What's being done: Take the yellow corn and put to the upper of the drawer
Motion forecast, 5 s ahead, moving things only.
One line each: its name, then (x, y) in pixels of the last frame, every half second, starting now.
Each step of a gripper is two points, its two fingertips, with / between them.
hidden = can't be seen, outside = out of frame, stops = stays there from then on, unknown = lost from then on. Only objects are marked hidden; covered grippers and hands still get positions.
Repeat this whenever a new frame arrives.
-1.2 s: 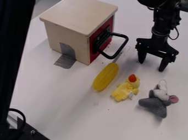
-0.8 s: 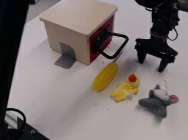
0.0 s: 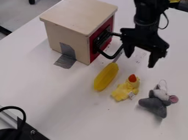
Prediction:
yellow toy corn: (106, 77) (106, 77) (105, 77) (106, 78) (106, 81) (99, 51) (91, 21) (95, 10) (96, 8) (87, 11) (81, 12)
black robot gripper: (128, 57)/(150, 67) (103, 71)/(124, 82) (88, 79)/(107, 89) (89, 85)/(106, 94) (92, 89)/(107, 96) (85, 60)/(101, 66) (77, 31)/(94, 35) (82, 18)/(97, 24) (84, 16)/(98, 21) (75, 20)/(89, 23) (69, 22)/(83, 24)

